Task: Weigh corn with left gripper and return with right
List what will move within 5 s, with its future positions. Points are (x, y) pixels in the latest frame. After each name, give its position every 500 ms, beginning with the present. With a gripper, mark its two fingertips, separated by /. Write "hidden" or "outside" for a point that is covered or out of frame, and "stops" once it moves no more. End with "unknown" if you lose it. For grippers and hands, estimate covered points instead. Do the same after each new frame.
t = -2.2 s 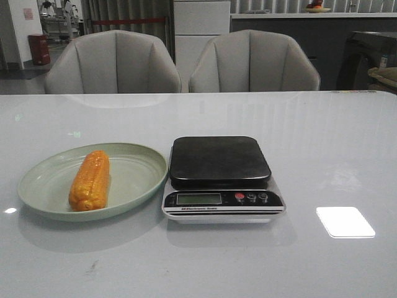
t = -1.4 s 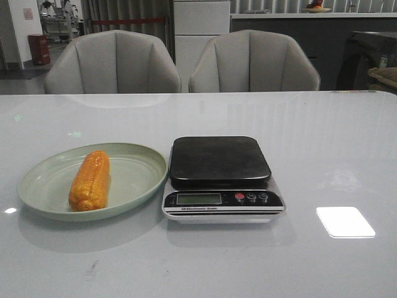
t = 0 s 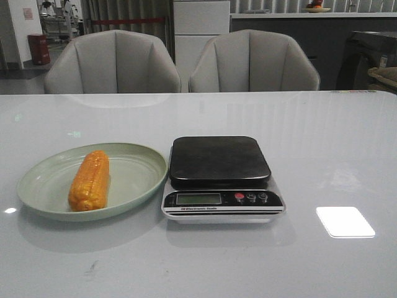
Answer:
orange corn cob: (90, 181) (90, 181) (90, 181) (90, 181) (106, 171) (184, 128) (200, 139) (216, 150) stops
robot's left gripper: outside outside outside/(38, 149) (72, 177)/(112, 176) (96, 202)/(119, 201) (193, 151)/(214, 149) (212, 169)/(245, 166) (202, 133)/(243, 129) (118, 55)/(164, 47) outside outside

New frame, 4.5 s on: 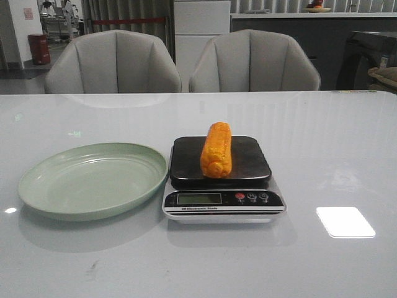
orange corn cob: (216, 150) (215, 150) (215, 150) (215, 150) (215, 150) (215, 150) (215, 150) (215, 150) (215, 150) (186, 140) (104, 155)
robot's right gripper: outside outside outside outside outside outside (241, 83)/(295, 96) (203, 126)/(251, 133) (195, 170)/(240, 178) (165, 151)/(199, 157) (78, 175)/(114, 183)

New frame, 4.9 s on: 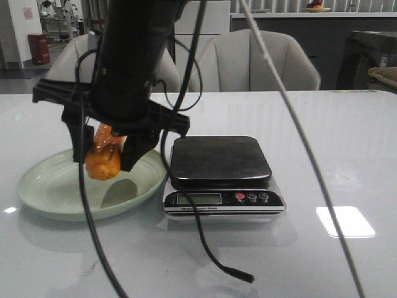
orange corn cob: (106, 151) (89, 181) (88, 181) stops
robot's right gripper: (84, 165)/(120, 173) (62, 191)/(110, 201) (151, 113)/(199, 118) (287, 60)/(339, 67) outside outside outside stops

